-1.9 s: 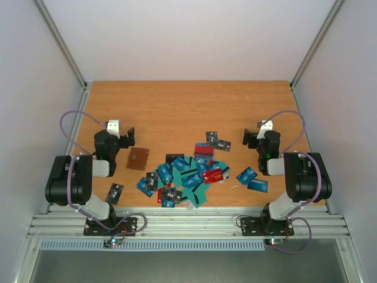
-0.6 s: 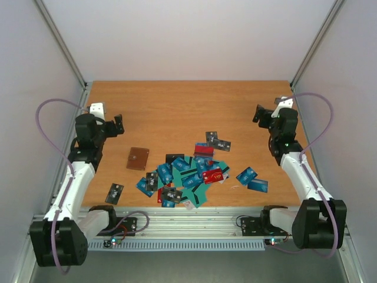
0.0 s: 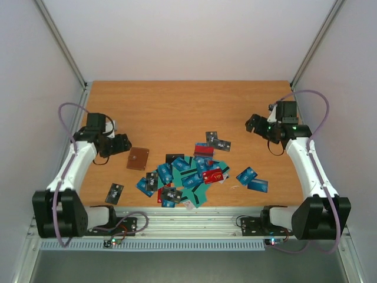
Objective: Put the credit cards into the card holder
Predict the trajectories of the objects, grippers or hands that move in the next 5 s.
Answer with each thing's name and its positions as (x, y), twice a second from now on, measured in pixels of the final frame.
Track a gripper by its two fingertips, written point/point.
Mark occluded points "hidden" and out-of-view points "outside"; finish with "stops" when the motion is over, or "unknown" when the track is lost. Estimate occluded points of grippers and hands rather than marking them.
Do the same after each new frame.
brown leather card holder: (138, 159) (138, 159) (138, 159) (143, 156) (143, 152) (154, 135) (170, 123) (185, 112) (192, 113) (195, 120) (194, 127)
robot's left gripper: (117, 149)/(132, 145) (126, 155)/(137, 153) (130, 153)/(138, 151) (137, 150)/(137, 150) (139, 143)/(139, 143) (148, 125)/(148, 125) (167, 111)/(167, 111) (176, 102)/(176, 102) (181, 103)/(181, 103) (168, 107)/(177, 103) (182, 127)/(192, 131)
robot's right gripper: (245, 125)/(264, 125) (240, 145)/(260, 145) (241, 150)/(260, 149) (240, 150)/(259, 150) (234, 148)/(250, 146) (207, 146)/(220, 141) (197, 134)/(207, 128) (192, 118)/(198, 114) (192, 110)/(193, 109) (196, 116)/(196, 116) (193, 124)/(194, 124)

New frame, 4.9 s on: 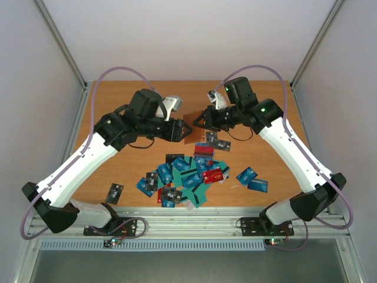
brown leather card holder: (194, 127) (195, 129) (196, 128) (198, 127) (197, 126) (197, 125) (195, 123) (191, 118) (186, 114) (185, 113) (178, 122)
robot's left gripper: (181, 127)/(191, 130) (187, 128)/(193, 131) (186, 125)/(189, 126) (151, 125)/(167, 129) (166, 123)/(184, 127) (176, 122)/(187, 125) (176, 126)/(185, 128) (175, 121)/(181, 122) (180, 118)/(180, 118) (172, 115)/(172, 115) (175, 121)/(175, 121)
robot's right gripper: (193, 123)/(194, 123) (193, 126)/(194, 126) (193, 123)/(194, 123) (198, 124)/(199, 123) (195, 123)/(196, 123) (195, 122)/(197, 122) (194, 120)/(195, 119) (190, 114)/(191, 114) (186, 111)/(186, 111) (182, 118)/(193, 116) (185, 123)/(199, 118)

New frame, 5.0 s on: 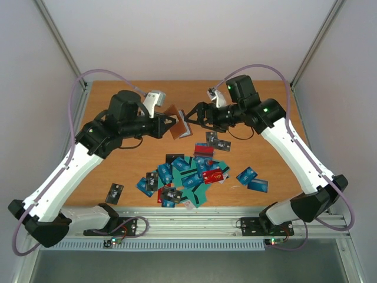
brown leather card holder: (178, 122) (189, 121) (195, 114) (199, 110) (202, 106) (203, 105) (205, 100) (204, 94) (201, 95) (199, 98) (190, 104)
robot's left gripper: (175, 121)/(175, 121) (185, 118)/(185, 118) (193, 110)/(193, 110) (197, 103)/(197, 103) (199, 100)/(200, 100) (200, 98)/(200, 98) (201, 94)/(201, 94) (199, 87)/(199, 87) (197, 85)/(197, 85) (196, 92)/(196, 92) (187, 88)/(187, 88)
robot's right gripper: (185, 123)/(199, 119) (200, 120)/(212, 121) (202, 116)/(205, 117) (208, 112)/(211, 115) (209, 107)/(208, 109) (211, 106)/(209, 110) (212, 114)/(214, 118) (210, 113)/(210, 118) (207, 105)/(205, 108) (206, 104)/(206, 105) (200, 102)/(200, 103)

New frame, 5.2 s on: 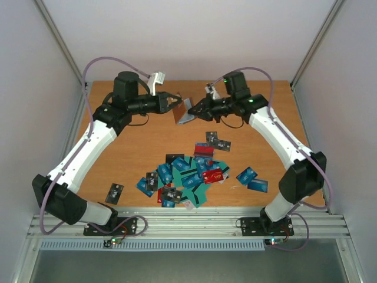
brown leather card holder: (184, 110) (179, 124) (179, 128) (179, 133) (179, 137) (180, 137) (179, 138) (179, 138) (180, 140) stops
robot's left gripper: (180, 99)/(181, 99) (163, 120)/(163, 120) (157, 131)/(157, 131) (156, 141)/(156, 141) (160, 137)/(160, 137) (162, 136)/(162, 136) (161, 137)/(161, 137) (161, 137)/(161, 137) (160, 141)/(161, 140) (156, 144)/(163, 143) (161, 135)/(167, 134)
robot's right gripper: (188, 112)/(188, 112) (181, 123)/(182, 123) (179, 131)/(179, 131) (182, 134)/(190, 133) (184, 128)/(192, 127) (180, 133)/(187, 133) (179, 136)/(186, 136) (176, 134)/(183, 136) (165, 134)/(170, 135) (163, 138)/(169, 140) (164, 138)/(170, 140)

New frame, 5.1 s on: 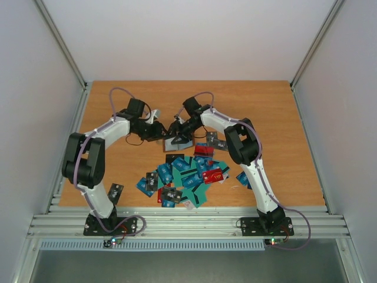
robot's left gripper: (165, 137)/(170, 135) (169, 138)/(173, 136) (172, 136)/(177, 134) (176, 133)/(182, 132) (185, 158)/(191, 160) (190, 179)/(196, 181) (185, 183)/(193, 186) (188, 191)/(195, 194) (187, 193)/(195, 196) (192, 194)/(199, 197) (194, 197)/(200, 200)
robot's right gripper: (165, 138)/(171, 140) (171, 138)/(176, 139) (174, 135)/(179, 136) (176, 135)/(182, 136) (192, 146)/(199, 145) (210, 177)/(220, 179) (207, 198)/(219, 200) (201, 204)/(213, 206) (200, 206)/(212, 207) (200, 208)/(210, 210) (195, 206)/(202, 208)

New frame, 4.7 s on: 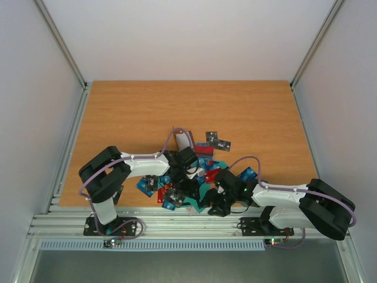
teal card with black stripe: (204, 192) (204, 191) (204, 191) (204, 191) (202, 188) (198, 174) (194, 159) (190, 144) (190, 134) (189, 124) (188, 116)
teal card with black stripe: (200, 203) (199, 203) (200, 202) (200, 201) (197, 197) (198, 178) (199, 158) (200, 139) (201, 130) (202, 121) (202, 114)
red VIP card: (214, 175) (214, 175) (214, 175) (213, 174) (211, 169) (210, 167) (209, 166) stops
robot's left gripper: (193, 197)/(199, 200) (195, 197)/(200, 200) (197, 198)/(202, 200) (197, 199)/(203, 200) (196, 195)/(202, 196) (192, 168)/(201, 169) (170, 147)/(181, 146) (164, 141)/(172, 134) (179, 129)/(182, 122) (183, 125)/(185, 118) (188, 119)/(188, 116)
robot's right gripper: (199, 207)/(207, 209) (195, 206)/(200, 208) (200, 206)/(203, 207) (202, 205)/(203, 205) (200, 200)/(200, 200) (201, 190)/(201, 190) (200, 172)/(200, 172) (195, 149)/(195, 149) (194, 135)/(194, 135) (194, 128)/(194, 128) (193, 125)/(193, 125)

